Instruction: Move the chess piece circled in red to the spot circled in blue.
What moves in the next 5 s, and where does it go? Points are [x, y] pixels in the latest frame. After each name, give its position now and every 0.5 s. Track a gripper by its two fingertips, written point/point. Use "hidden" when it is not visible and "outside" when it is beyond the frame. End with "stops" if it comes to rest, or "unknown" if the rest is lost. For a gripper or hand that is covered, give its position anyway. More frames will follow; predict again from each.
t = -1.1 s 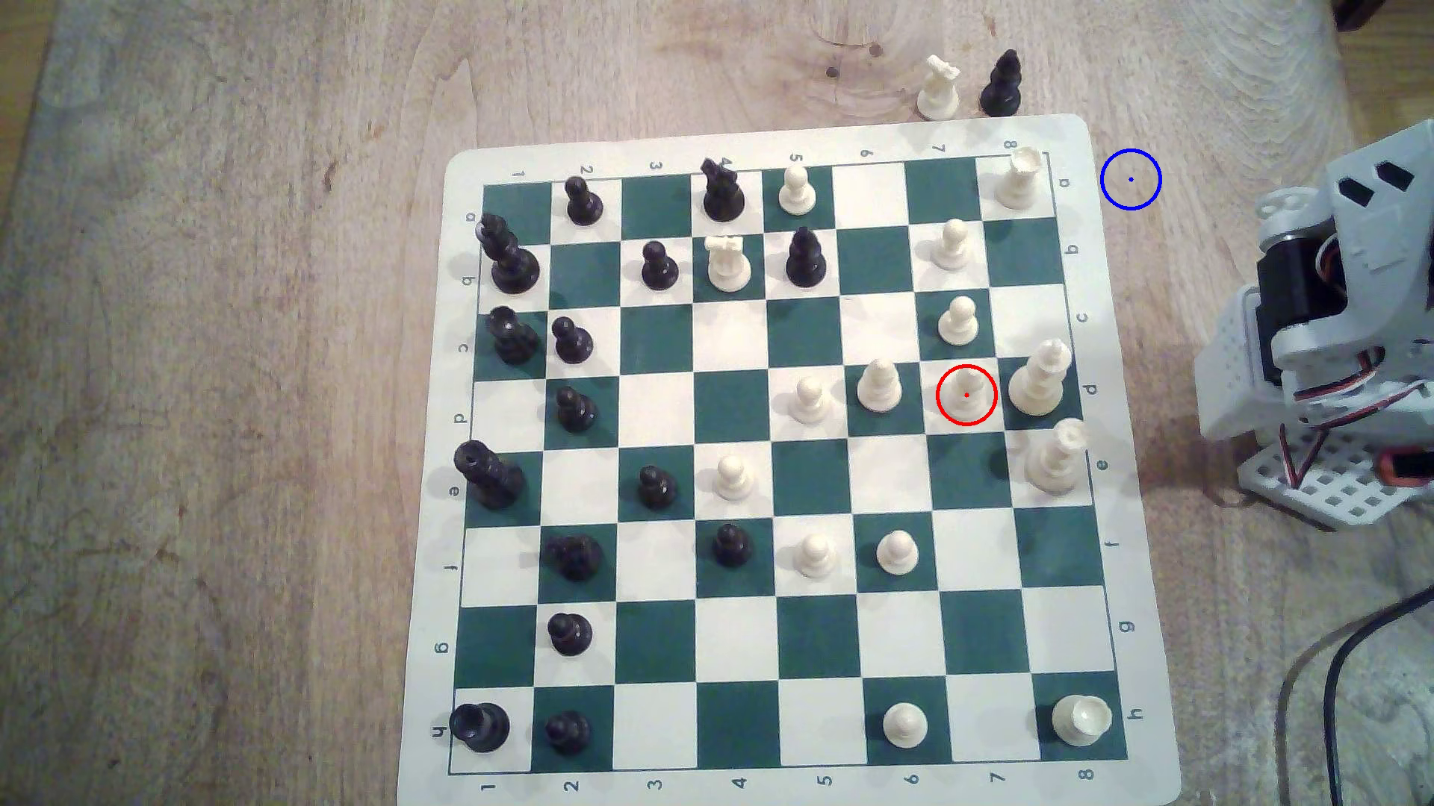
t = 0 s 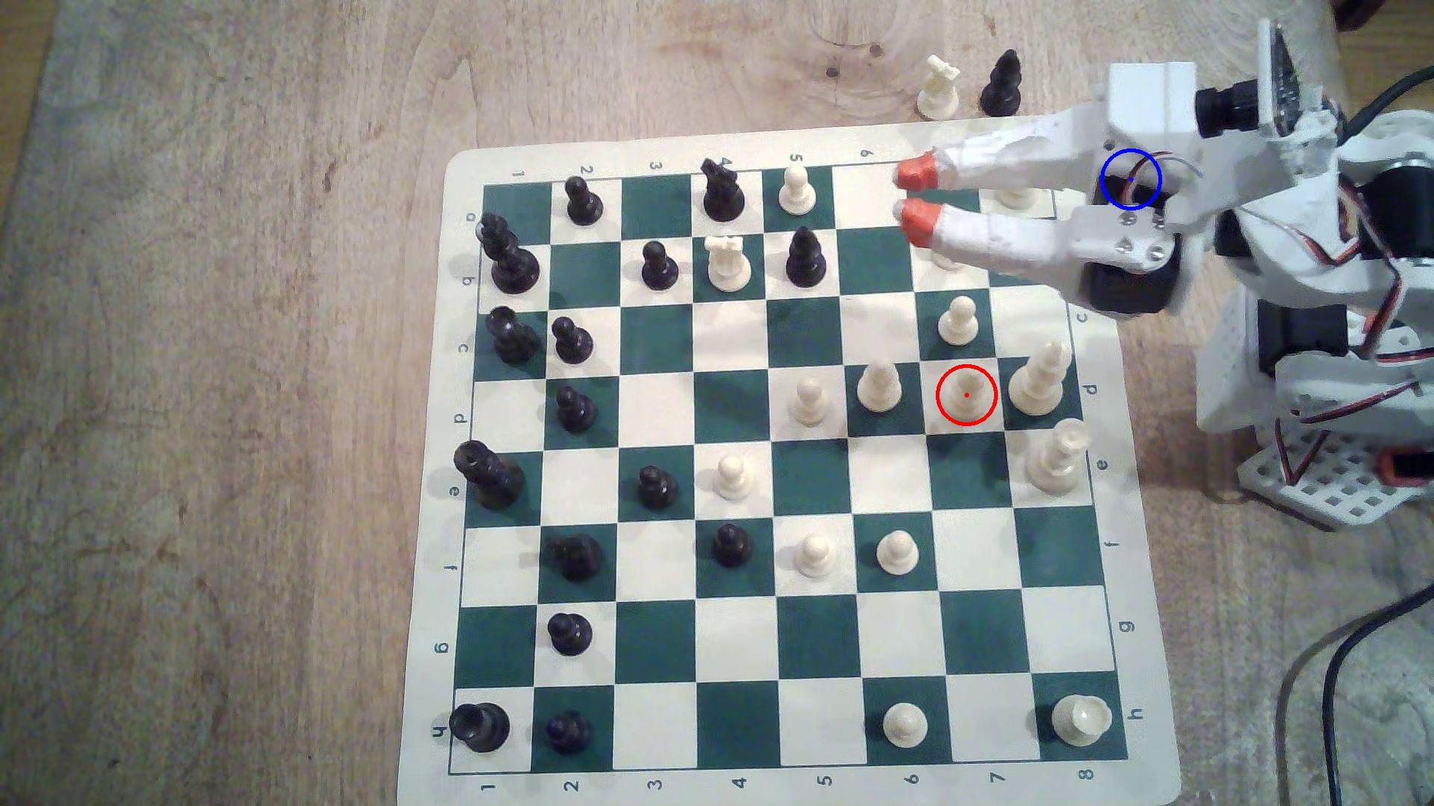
white chess piece: [966, 394] [966, 394] [966, 394] [966, 394] [966, 394] [966, 394] [966, 394] [973, 352] [983, 300] [1028, 227] [1107, 163]
gripper: [900, 220]/[901, 206] [946, 274]/[946, 270] [968, 355]/[973, 325] [978, 381]/[981, 340] [961, 387]/[965, 348] [957, 398]/[960, 365] [961, 401]/[963, 380] [963, 404]/[964, 390] [958, 359]/[960, 344] [1027, 211]/[1033, 198] [1112, 153]/[1122, 142]

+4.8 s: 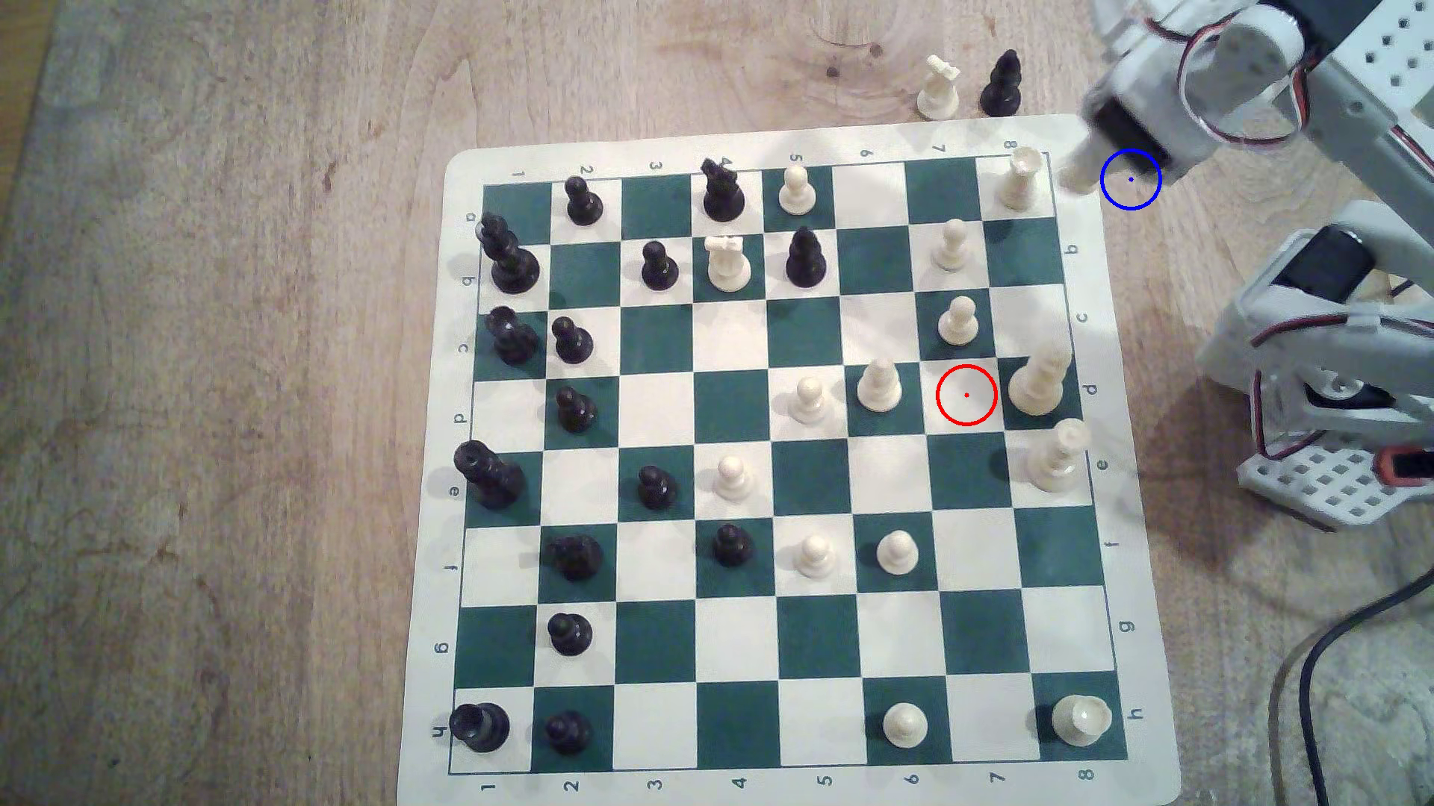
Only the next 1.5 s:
white chess piece: [1087, 163] [1138, 163] stops
gripper: [1083, 163]/[1091, 151] [1134, 149]/[1144, 139] stops

